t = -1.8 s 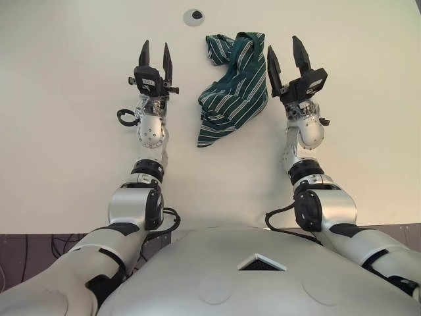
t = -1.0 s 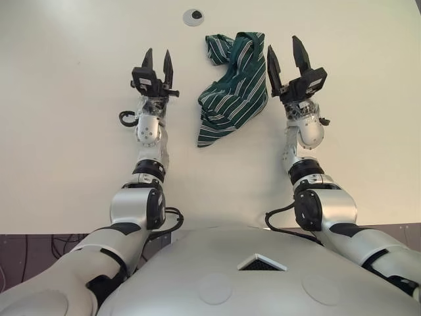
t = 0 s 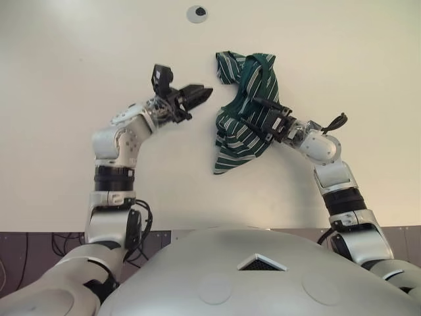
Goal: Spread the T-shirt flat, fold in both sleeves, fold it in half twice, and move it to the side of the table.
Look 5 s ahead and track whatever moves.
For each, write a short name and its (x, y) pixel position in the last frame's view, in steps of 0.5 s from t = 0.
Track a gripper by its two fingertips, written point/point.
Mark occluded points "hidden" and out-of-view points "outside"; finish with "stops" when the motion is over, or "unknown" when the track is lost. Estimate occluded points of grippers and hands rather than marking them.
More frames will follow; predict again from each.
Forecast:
green striped T-shirt: (247, 111) (247, 112) (244, 112) (227, 113) (212, 131) (223, 145) (236, 161) (236, 161) (234, 153) (226, 109) (218, 60)
left gripper: (204, 86)/(213, 89) (213, 108)/(221, 109) (216, 120)/(222, 120) (191, 118)/(194, 122) (167, 190)/(167, 194) (152, 151)/(150, 155) (156, 135)/(154, 140) (160, 138)/(158, 142) (161, 126)/(160, 130) (152, 57)/(152, 62) (145, 1)/(146, 7)
right gripper: (240, 119)/(253, 98) (238, 119)/(252, 99) (252, 106)/(269, 85) (305, 60)/(324, 31) (260, 96)/(273, 60) (249, 158)/(248, 124) (273, 157)/(270, 122) (254, 135)/(256, 112) (243, 105)/(248, 94) (262, 47)/(266, 42) (278, 0)/(280, 0)

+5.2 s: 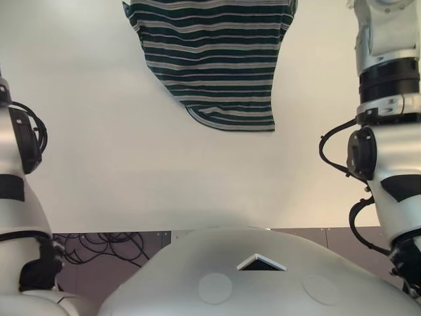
green striped T-shirt: (214, 33) (212, 10) (219, 27) (220, 103) (218, 136) (216, 139) (216, 139) (216, 137) (209, 123) (206, 124) (205, 126)
left gripper: outside outside (138, 24)/(138, 29) (166, 159)/(165, 163) (177, 198)/(175, 206) (171, 201)/(169, 218) (173, 163)/(177, 184) (181, 97)/(195, 118) (173, 81)/(189, 100) (171, 82)/(187, 100) (172, 104)/(186, 124)
right gripper: outside outside (310, 5)/(310, 0) (283, 122)/(284, 116) (280, 176)/(284, 162) (277, 167)/(286, 140) (275, 165)/(284, 136) (274, 169)/(278, 144) (269, 186)/(272, 161) (256, 195)/(258, 167) (248, 194)/(252, 165)

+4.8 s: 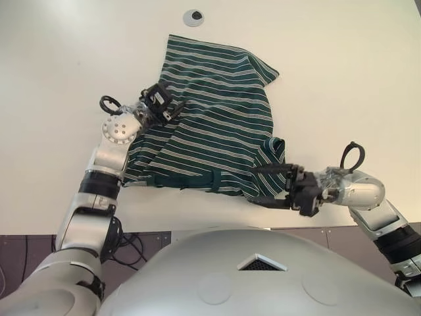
green striped T-shirt: (205, 124) (207, 131) (206, 138) (208, 143) (214, 146) (220, 146) (223, 147) (223, 147) (225, 146) (227, 145) (230, 144)
left gripper: (169, 83)/(186, 101) (177, 136)/(186, 159) (180, 171)/(187, 194) (176, 159)/(185, 185) (153, 144)/(167, 169) (123, 148)/(140, 165) (128, 162)/(140, 171) (130, 166)/(135, 170) (147, 165)/(151, 168) (169, 162)/(172, 166) (190, 160)/(194, 164)
right gripper: (249, 200)/(250, 170) (247, 184)/(254, 157) (246, 189)/(251, 162) (266, 184)/(271, 157) (288, 175)/(294, 148) (302, 170)/(310, 144) (307, 175)/(314, 149) (308, 172)/(316, 145) (313, 170)/(321, 147) (319, 170)/(327, 152) (324, 169)/(334, 156)

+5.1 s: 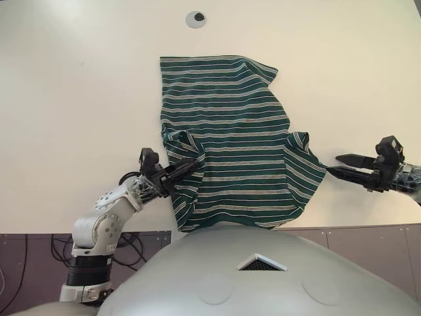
green striped T-shirt: (230, 144) (230, 144) (229, 142) (225, 140) (224, 140) (224, 140) (224, 140) (225, 143) (226, 132) (224, 106) (223, 97)
left gripper: (194, 159)/(198, 163) (172, 166)/(179, 176) (162, 183)/(167, 196) (174, 204)/(173, 216) (189, 209)/(185, 219) (192, 215)/(189, 221) (194, 215)/(191, 221) (189, 212)/(188, 218) (181, 165)/(182, 170) (175, 79)/(178, 82) (152, 30)/(161, 33)
right gripper: (326, 169)/(335, 157) (318, 173)/(324, 167) (304, 170)/(307, 167) (275, 163)/(279, 159) (270, 164)/(274, 155) (290, 183)/(292, 165) (278, 212)/(276, 190) (282, 205)/(281, 192) (284, 161)/(284, 155) (274, 91)/(277, 86) (272, 61)/(282, 52)

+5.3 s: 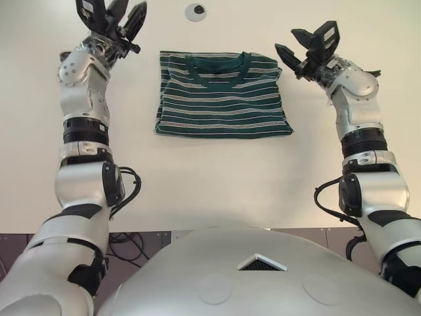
green striped T-shirt: (222, 96) (217, 101) (212, 106) (207, 111) (208, 111) (208, 111) (215, 143) (222, 171) (220, 157) (213, 144) (200, 131)
left gripper: (128, 0)/(145, 2) (138, 53)/(151, 61) (147, 106)/(156, 120) (157, 159)/(161, 178) (177, 156)/(178, 171) (182, 157)/(181, 171) (183, 186)/(182, 199) (182, 206)/(181, 218) (174, 160)/(177, 167) (162, 125)/(167, 127) (144, 106)/(150, 105)
right gripper: (275, 44)/(291, 30) (274, 87)/(285, 70) (273, 130)/(279, 109) (272, 172)/(273, 148) (248, 157)/(247, 140) (246, 152)/(245, 146) (266, 175)/(264, 170) (282, 190)/(281, 184) (267, 147)/(269, 141) (244, 121)/(249, 114) (210, 123)/(219, 108)

